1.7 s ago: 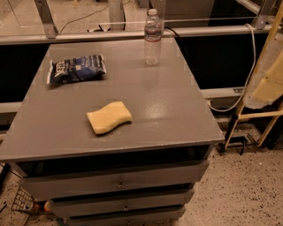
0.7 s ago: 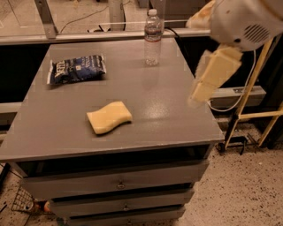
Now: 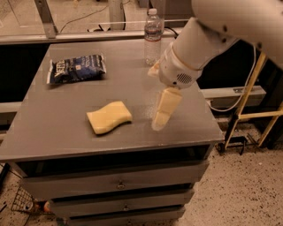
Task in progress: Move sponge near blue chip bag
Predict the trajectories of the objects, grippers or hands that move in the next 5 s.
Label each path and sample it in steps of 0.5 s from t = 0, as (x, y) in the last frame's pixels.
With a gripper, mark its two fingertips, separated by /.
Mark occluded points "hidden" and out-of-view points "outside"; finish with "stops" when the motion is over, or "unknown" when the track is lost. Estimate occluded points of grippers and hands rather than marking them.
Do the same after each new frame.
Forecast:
yellow sponge: (109, 117) (109, 117) (109, 117) (109, 117) (107, 114) (106, 110) (111, 106) (115, 107) (116, 112) stops
robot gripper: (157, 128)/(149, 74) (149, 131)/(143, 84) (142, 134)/(136, 95) (135, 132)/(130, 103) (130, 115)/(127, 101) (128, 100)/(126, 96) (132, 96)/(130, 92) (137, 100)/(136, 96) (141, 111)/(140, 105) (141, 113)/(140, 107) (140, 115)/(138, 98)

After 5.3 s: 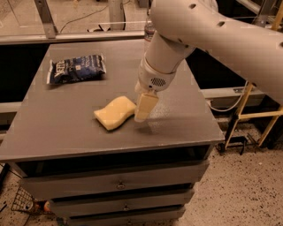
yellow sponge: (115, 113) (115, 113) (115, 113) (116, 113) (116, 112) (126, 98) (130, 87) (122, 77) (109, 70) (98, 70) (96, 72)
robot gripper: (139, 120)/(138, 91) (133, 126)/(128, 87) (127, 133)/(119, 84) (122, 127)/(116, 98) (121, 120)/(117, 101) (124, 101)/(122, 92) (127, 89)/(126, 81) (120, 80)/(119, 72) (108, 73)/(106, 65) (97, 74)/(96, 66) (95, 76)/(93, 68)

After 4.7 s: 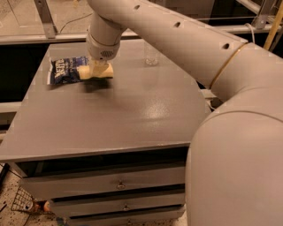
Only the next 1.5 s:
yellow sponge: (96, 72) (96, 73) (96, 75) (97, 78)
robot gripper: (95, 76)/(93, 67) (95, 77)/(93, 68) (96, 80)/(93, 66) (97, 83)/(92, 64)

